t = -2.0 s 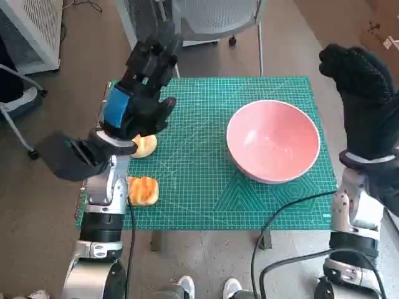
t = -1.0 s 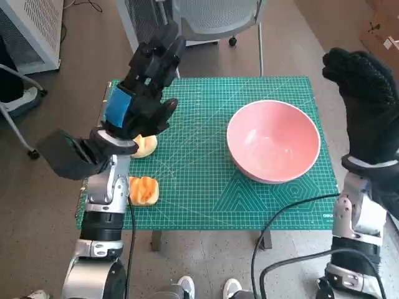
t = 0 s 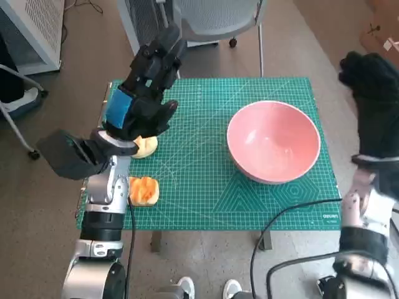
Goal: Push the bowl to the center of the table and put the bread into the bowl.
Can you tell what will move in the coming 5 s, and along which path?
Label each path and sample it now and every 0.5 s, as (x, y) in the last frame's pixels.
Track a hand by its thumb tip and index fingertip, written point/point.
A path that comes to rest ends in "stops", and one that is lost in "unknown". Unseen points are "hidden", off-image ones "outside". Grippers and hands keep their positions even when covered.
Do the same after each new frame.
pink bowl: (273, 142) (273, 142) (268, 143) (264, 144) (256, 146) (241, 149) (235, 151) stops
left robot hand: (175, 103)/(175, 26) (174, 102)/(174, 26) (169, 104)/(167, 26) (165, 107)/(160, 27) (160, 110)/(152, 29) (153, 114)/(142, 33) (147, 118)/(131, 39) (146, 120)/(126, 44) (146, 120)/(127, 43) (146, 128)/(132, 50) (142, 160)/(142, 83)
right robot hand: (398, 103)/(350, 55) (398, 103)/(360, 65) (379, 99)/(344, 74) (359, 95)/(327, 83) (337, 90)/(309, 89) (313, 83)/(285, 83) (296, 75)/(267, 76) (294, 60)/(262, 61) (331, 42)/(281, 36) (386, 48)/(305, 26) (398, 73)/(316, 39)

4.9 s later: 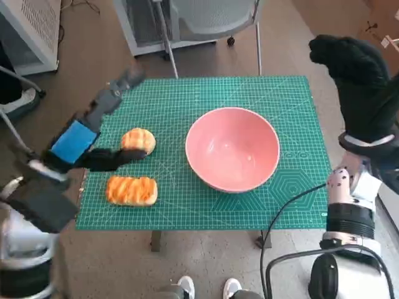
oblong striped bread: (133, 191) (133, 191) (133, 191) hidden hidden hidden (167, 137) (186, 137) (218, 137) (251, 137) hidden
left robot hand: (143, 154)/(141, 73) (135, 186)/(146, 123) (137, 194)/(152, 144) (139, 202)/(155, 164) (146, 195)/(163, 161) (154, 180)/(177, 144) (162, 165)/(190, 127) (184, 157)/(215, 121) (216, 155)/(247, 124) (247, 153)/(279, 127) (240, 154)/(276, 111)
right robot hand: (398, 75)/(317, 39) (398, 68)/(314, 40) (397, 67)/(312, 40) (398, 67)/(311, 42) (398, 70)/(312, 43) (398, 73)/(313, 43) (398, 75)/(314, 43) (398, 80)/(317, 45) (398, 86)/(321, 47) (398, 92)/(325, 49) (398, 93)/(331, 49)

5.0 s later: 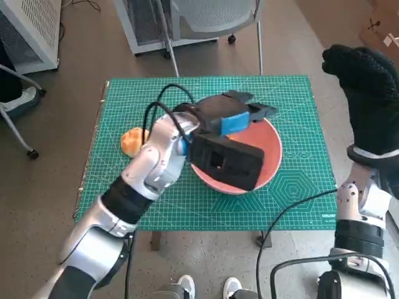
round bread bun: (140, 143) hidden (140, 143) (140, 143) (140, 143) (140, 143) hidden (137, 148) (145, 116) (168, 101) (207, 120)
left robot hand: (240, 154)/(276, 111) (219, 149)/(252, 85) (157, 135)/(172, 67) (134, 137)/(140, 79) (138, 145)/(145, 99) (147, 153)/(155, 119) (148, 163)/(157, 132) (144, 160)/(155, 131) (151, 126)/(164, 99) (171, 114)/(189, 88) (204, 136)/(230, 111)
right robot hand: (398, 93)/(331, 49) (398, 91)/(329, 48) (398, 92)/(331, 49) (398, 94)/(330, 51) (398, 94)/(333, 49) (398, 94)/(337, 47) (398, 93)/(340, 46) (398, 95)/(343, 47) (398, 95)/(342, 47) (398, 94)/(339, 47) (398, 94)/(333, 49)

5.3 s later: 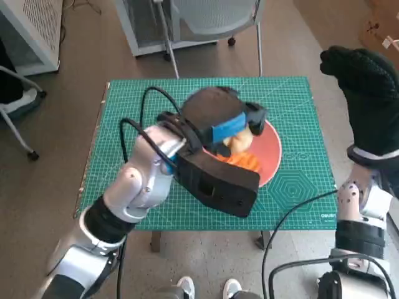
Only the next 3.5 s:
round bread bun: (235, 136) (235, 152) (236, 167) (232, 172) (225, 169) stops
left robot hand: (228, 153)/(260, 130) (228, 155)/(263, 125) (228, 156)/(267, 120) (224, 147)/(259, 94) (218, 129)/(244, 53) (173, 84)/(174, 7) (162, 77)/(149, 0) (168, 80)/(156, 0)
right robot hand: (398, 93)/(328, 50) (398, 94)/(332, 49) (398, 94)/(337, 47) (398, 93)/(338, 45) (398, 91)/(338, 43) (398, 79)/(333, 30) (398, 69)/(324, 19) (398, 67)/(320, 16)

